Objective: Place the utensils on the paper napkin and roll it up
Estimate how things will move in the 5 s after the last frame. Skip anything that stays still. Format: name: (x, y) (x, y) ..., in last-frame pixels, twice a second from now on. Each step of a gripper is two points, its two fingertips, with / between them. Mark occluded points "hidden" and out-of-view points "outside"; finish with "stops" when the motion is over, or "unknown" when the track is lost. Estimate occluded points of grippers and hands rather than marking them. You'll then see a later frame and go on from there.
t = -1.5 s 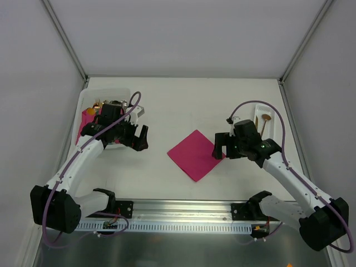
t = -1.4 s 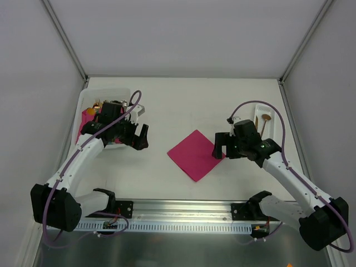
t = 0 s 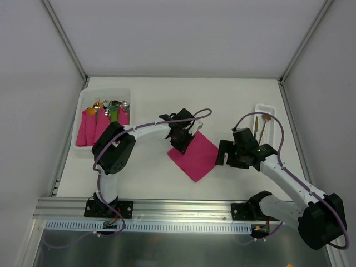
pink paper napkin: (196, 155) (194, 152) (192, 149) stops
copper spoon: (263, 130) (263, 130) (263, 130) (263, 130) (263, 130) (262, 129) (234, 121) (200, 111) (192, 110) stops
robot's left gripper: (182, 152)/(184, 153) (179, 147)/(180, 148) (176, 144)/(183, 148) (174, 122)/(187, 132) (155, 125)/(169, 132) (153, 123)/(169, 132) (156, 94)/(171, 101) (175, 110)/(179, 111) (186, 115)/(187, 116) (190, 117)/(191, 118) (191, 117)/(191, 117)
robot's right gripper: (217, 163)/(233, 165) (215, 155)/(224, 157) (232, 136)/(240, 140) (264, 126)/(268, 129) (265, 122)/(269, 124) (265, 126)/(265, 126) (255, 88)/(255, 88) (200, 105)/(200, 105) (191, 104)/(191, 104) (190, 104)/(190, 104) (190, 104)/(189, 103)

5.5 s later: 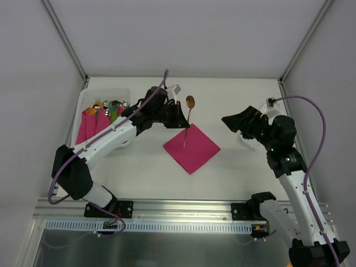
copper spoon: (188, 120) (189, 136) (189, 139) stops
gold knife with dark handle: hidden (254, 129) (254, 129) (254, 129) (254, 129) hidden (254, 129) (254, 128) (255, 127) (252, 120) (219, 130)
robot's left gripper: (189, 126)/(189, 126) (189, 138)/(190, 138) (189, 141)/(189, 141) (190, 145)/(191, 145) (190, 144)/(192, 144) (191, 132)/(198, 133) (155, 101)/(167, 101) (146, 105)/(158, 104) (144, 104)/(157, 102) (143, 104)/(162, 105) (139, 108)/(156, 108)
robot's right gripper: (224, 118)/(235, 123) (229, 142)/(245, 147) (228, 143)/(244, 149) (228, 145)/(244, 150) (228, 145)/(244, 150) (231, 144)/(245, 149) (252, 126)/(257, 130) (252, 130)/(255, 133) (253, 132)/(254, 133) (250, 124)/(251, 125) (201, 141)/(202, 141)

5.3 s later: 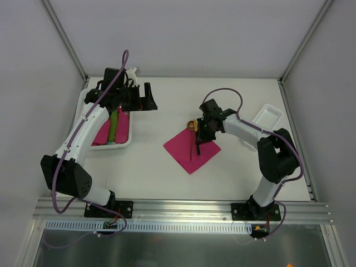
gold knife with dark handle: (197, 137) (196, 140) (195, 142) (194, 142) (194, 143) (193, 144) stops
robot's left gripper: (140, 109)/(157, 108) (140, 109)/(157, 108) (139, 109)/(156, 108) (140, 110)/(157, 108) (141, 111)/(157, 109) (156, 124)/(165, 137) (183, 169)/(180, 179) (192, 165)/(190, 172) (190, 172)/(188, 176) (193, 170)/(193, 170) (196, 155)/(196, 155)
robot's right gripper: (197, 143)/(198, 143) (195, 147)/(197, 147) (195, 148)/(196, 148) (194, 148)/(196, 148) (192, 148)/(194, 149) (194, 133)/(205, 136) (220, 145)/(230, 149) (221, 148)/(230, 152) (222, 149)/(231, 154) (222, 152)/(231, 156) (222, 155)/(226, 158)

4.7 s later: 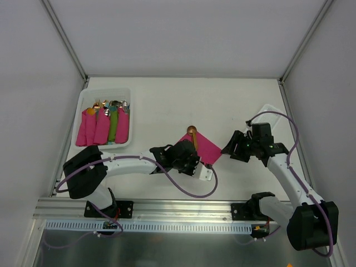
robot's left gripper: (197, 166)/(197, 167) (195, 157)/(195, 157) (196, 155)/(196, 155) (195, 154)/(195, 155) (190, 146)/(192, 153) (162, 140)/(169, 145) (172, 149)/(176, 151) (183, 157)/(186, 159) (185, 163)/(187, 164) (183, 166)/(186, 166) (183, 165)/(186, 166)
robot's right gripper: (222, 152)/(231, 156) (220, 157)/(223, 159) (205, 160)/(207, 161) (199, 162)/(200, 163) (199, 164)/(200, 165) (198, 164)/(199, 165) (196, 161)/(198, 162) (194, 161)/(196, 162) (193, 162)/(195, 163) stops

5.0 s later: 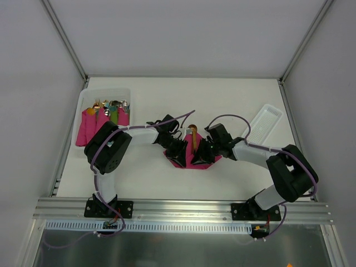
robot's left gripper: (183, 165)/(186, 166) (181, 159)/(187, 160) (165, 148)/(174, 151) (163, 151)/(169, 153) (169, 153)/(170, 153) (180, 152)/(180, 152) (192, 149)/(192, 149) (198, 147)/(198, 147) stops
robot's right gripper: (191, 162)/(193, 163) (191, 165)/(193, 165) (191, 165)/(192, 165) (191, 164)/(193, 165) (191, 164)/(193, 165) (192, 165)/(193, 166) (191, 166)/(193, 166) (191, 166)/(193, 166) (193, 166)/(195, 167) (196, 164)/(198, 165) (202, 164)/(203, 164)

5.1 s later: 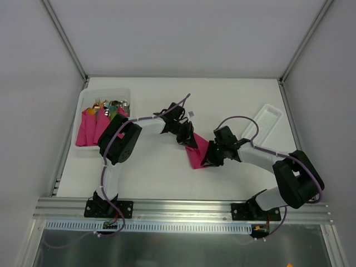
robot's left gripper: (198, 148)/(198, 148) (200, 145)/(200, 145) (201, 146)/(202, 146) (201, 147)/(201, 147) (200, 147)/(203, 146) (200, 146)/(205, 145) (200, 144)/(208, 143) (197, 129)/(202, 129) (197, 125)/(203, 129) (194, 133)/(196, 139) (194, 134)/(195, 140)

